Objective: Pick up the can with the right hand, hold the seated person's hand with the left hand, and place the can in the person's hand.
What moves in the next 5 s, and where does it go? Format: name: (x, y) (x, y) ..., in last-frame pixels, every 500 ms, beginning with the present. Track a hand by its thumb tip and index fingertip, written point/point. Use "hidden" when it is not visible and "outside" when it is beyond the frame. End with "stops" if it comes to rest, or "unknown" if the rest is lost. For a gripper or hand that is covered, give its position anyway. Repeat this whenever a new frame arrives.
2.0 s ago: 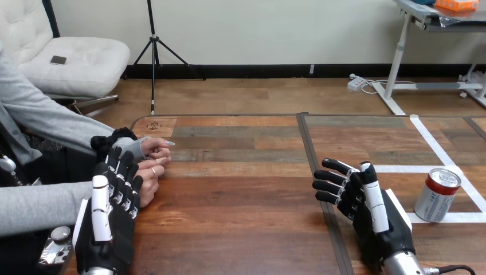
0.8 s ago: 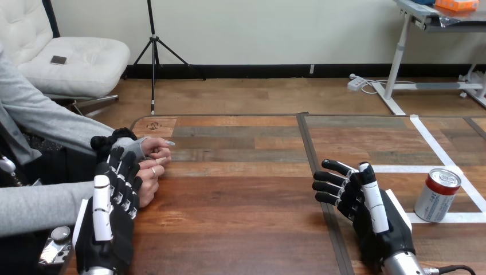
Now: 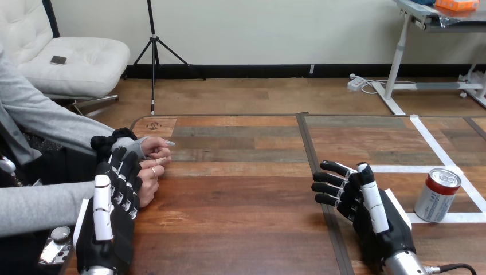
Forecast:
right robot hand: (362, 165)/(320, 164) (358, 163)/(322, 163) (357, 152)/(327, 153) (368, 125)/(339, 127) (381, 100)/(355, 99) (406, 84)/(378, 84) (431, 76)/(405, 77) (438, 82)/(426, 75) (446, 89)/(450, 77) (440, 102)/(454, 90) (434, 112)/(456, 100)
human hand (with ring) on the left: (166, 159)/(163, 172) (166, 159)/(163, 172) (159, 154)/(159, 167) (157, 153)/(157, 166) (156, 152)/(156, 166) (153, 151)/(154, 164) (153, 154)/(156, 166) (154, 154)/(155, 166) (153, 153)/(153, 166) (150, 153)/(151, 166) (148, 151)/(149, 166)

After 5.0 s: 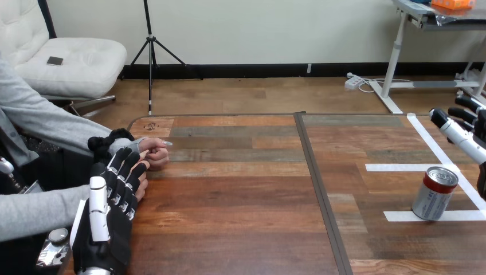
silver and red can: (435, 194) (435, 194) (435, 194) (434, 194) (430, 193) (428, 193) (428, 193) (428, 193) (428, 194) stops
right robot hand: (434, 112)/(456, 100) (424, 123)/(450, 109) (414, 134)/(445, 118) (404, 144)/(440, 126) (396, 156)/(436, 134) (394, 159)/(434, 138) (393, 161)/(435, 138) (391, 165)/(434, 139) (389, 170)/(432, 140) (388, 176)/(428, 142) (386, 188)/(421, 153)

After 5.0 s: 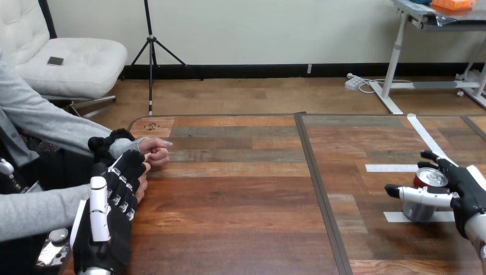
silver and red can: (424, 194) (424, 194) (424, 194) (425, 195) (427, 196) (428, 196) (428, 197) (426, 198) (423, 199) (417, 200) (408, 201)
right robot hand: (386, 188)/(421, 153) (390, 191)/(421, 158) (395, 191)/(422, 162) (401, 189)/(423, 166) (405, 188)/(428, 171) (406, 187)/(428, 172) (405, 186)/(426, 172) (403, 186)/(424, 172) (400, 188)/(421, 172) (393, 191)/(414, 173) (384, 194)/(402, 173)

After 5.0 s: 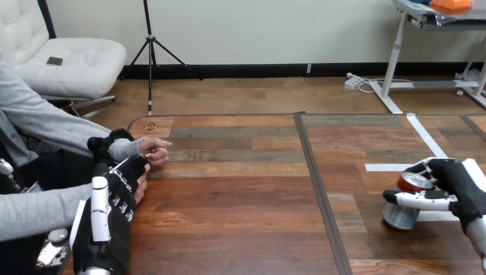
silver and red can: (408, 201) (399, 201) (396, 201) (391, 201) stops
right robot hand: (384, 194)/(402, 173) (374, 198)/(390, 174) (370, 200)/(384, 176) (366, 202)/(378, 176) (363, 203)/(376, 176) (364, 203)/(376, 176) (365, 207)/(375, 178) stops

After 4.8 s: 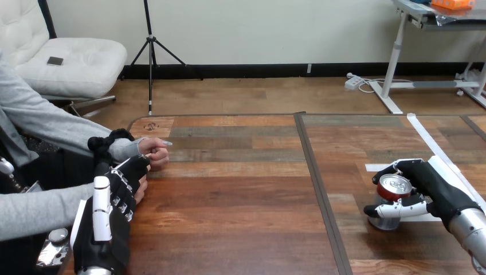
silver and red can: (390, 202) (390, 202) (392, 202) (396, 203) (395, 204) (393, 207) (392, 206) (387, 201) (381, 195) (384, 191) (384, 192)
right robot hand: (364, 210)/(373, 181) (363, 206)/(376, 183) (364, 204)/(378, 183) (369, 206)/(382, 184) (367, 208)/(379, 185) (366, 212)/(377, 188) (365, 212)/(375, 187) (359, 209)/(368, 182) (355, 205)/(363, 178) stops

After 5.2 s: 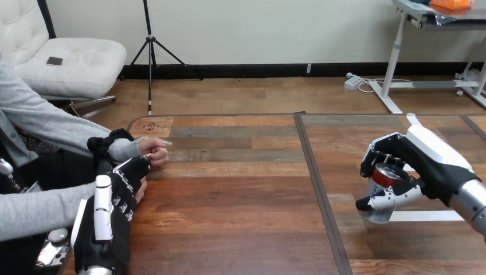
silver and red can: (384, 193) (381, 200) (380, 207) (380, 209) (381, 207) stops
right robot hand: (356, 204)/(364, 175) (355, 213)/(360, 182) (355, 220)/(359, 190) (356, 222)/(358, 192) (357, 222)/(358, 192) (358, 223)/(358, 192) (359, 222)/(359, 189) (363, 218)/(363, 182) (360, 208)/(365, 176) (359, 199)/(366, 170) (360, 195)/(367, 168)

